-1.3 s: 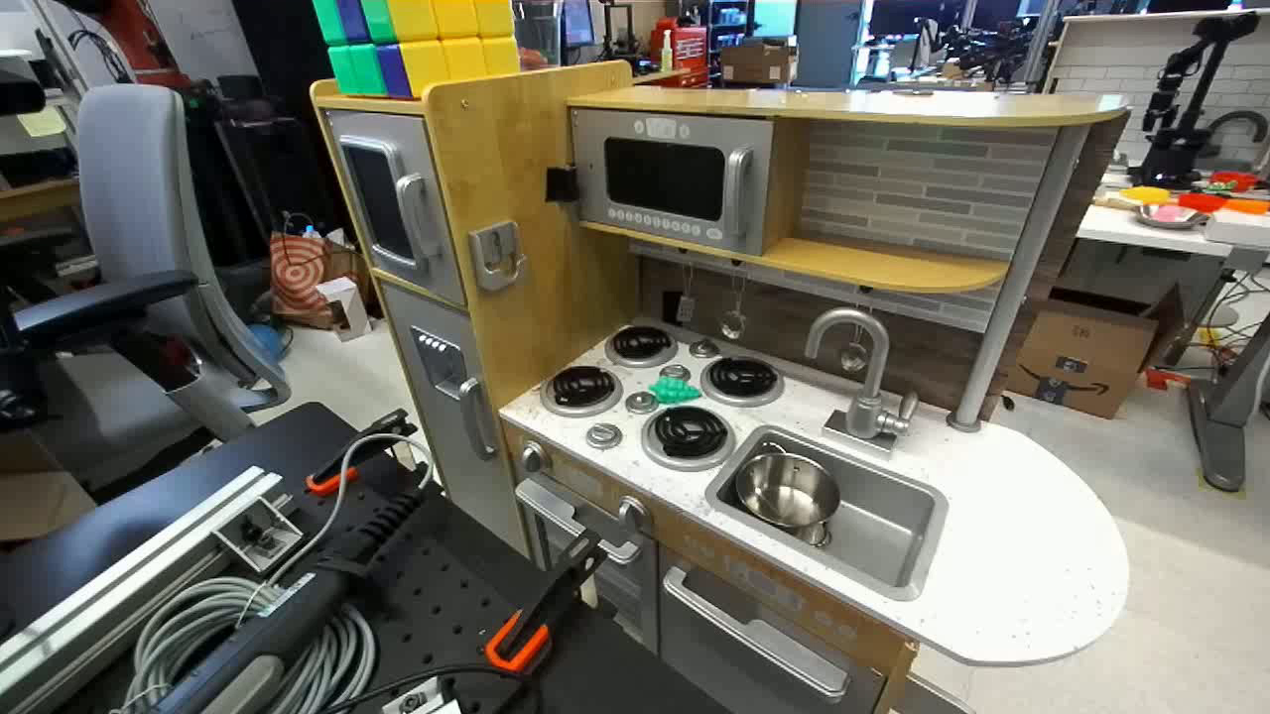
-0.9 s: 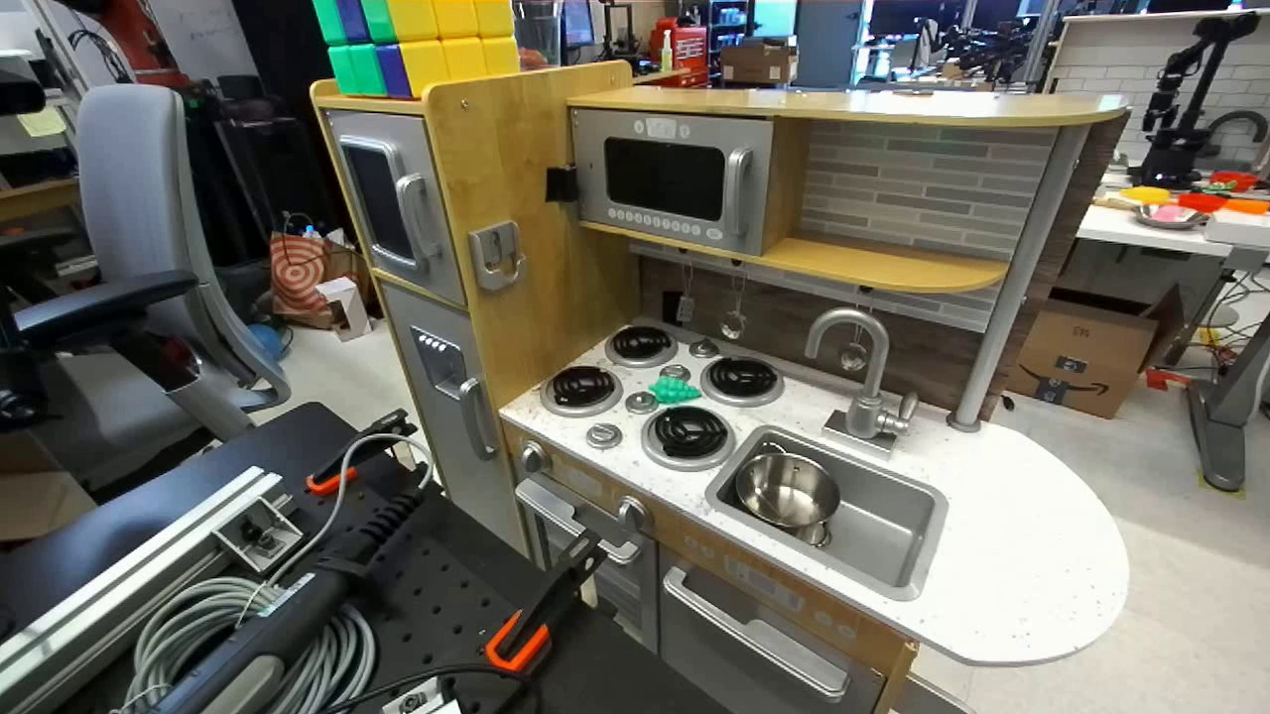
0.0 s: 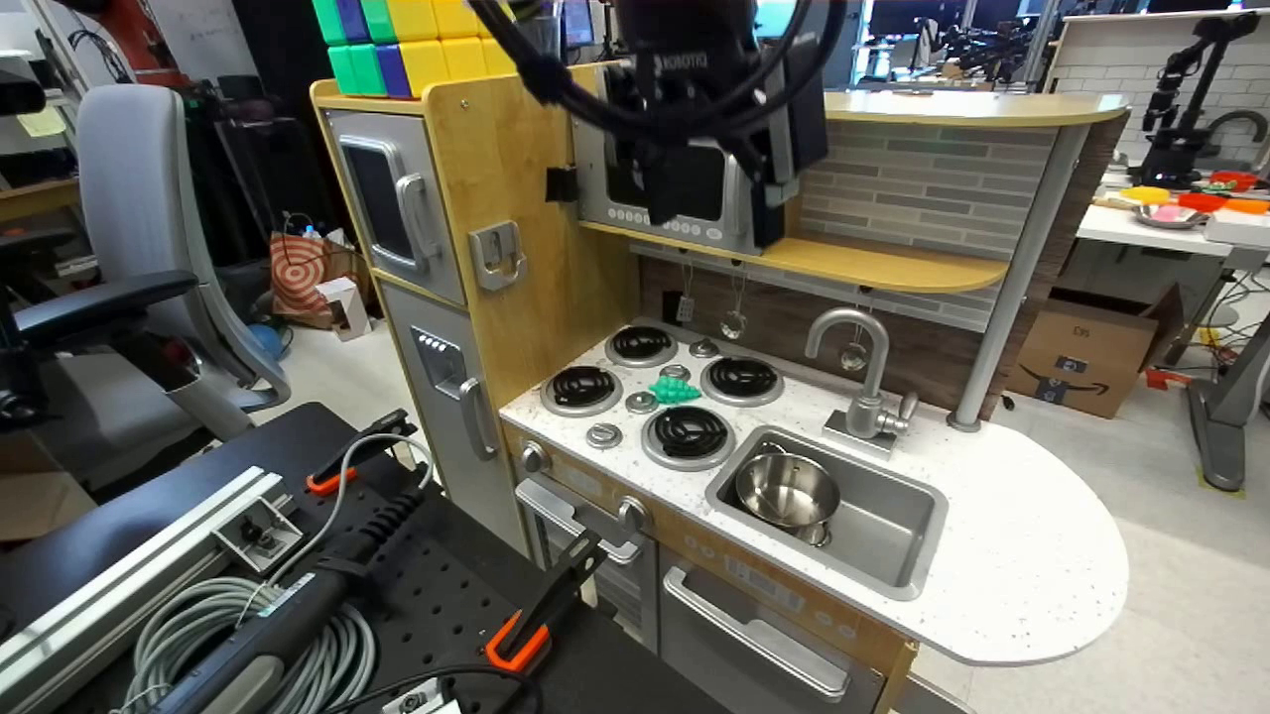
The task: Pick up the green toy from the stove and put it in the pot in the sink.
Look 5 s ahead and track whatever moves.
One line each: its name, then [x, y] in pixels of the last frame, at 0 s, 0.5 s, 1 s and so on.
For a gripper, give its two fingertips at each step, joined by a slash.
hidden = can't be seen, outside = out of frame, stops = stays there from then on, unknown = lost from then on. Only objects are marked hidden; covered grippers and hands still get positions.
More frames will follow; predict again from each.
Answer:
gripper: [771, 236]/[670, 219] [777, 293]/[692, 270] [704, 328]/[648, 283] [673, 360]/[637, 318] [681, 374]/[648, 334] [680, 371]/[648, 331] [672, 373]/[643, 335] [680, 388]/[655, 351] [681, 396]/[659, 361] [678, 403]/[662, 375] [689, 396]/[679, 380]

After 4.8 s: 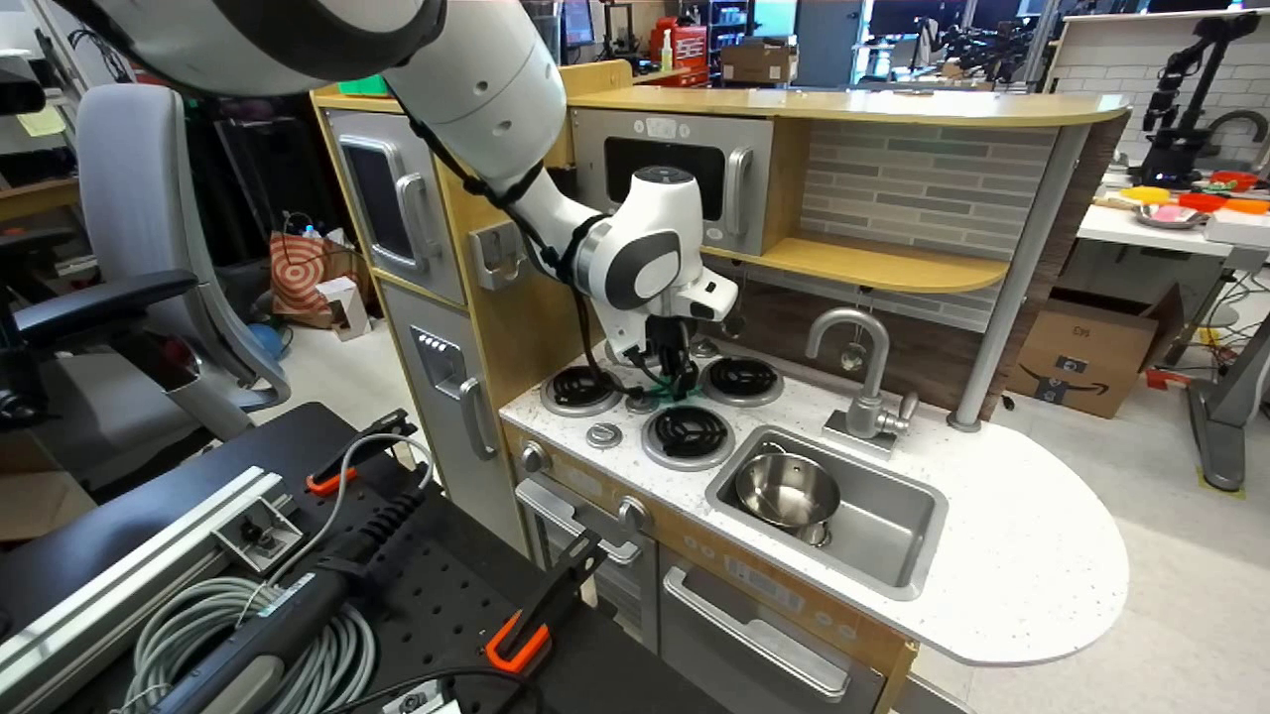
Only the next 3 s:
green toy: [677, 389] [727, 391] [743, 420] [758, 452] [771, 482] [776, 499] [782, 516]
gripper: [680, 398]/[670, 381] [725, 401]/[716, 383] [784, 457]/[779, 435] [770, 478]/[768, 457] [770, 491]/[770, 469] [770, 504]/[772, 472] [756, 504]/[756, 460]

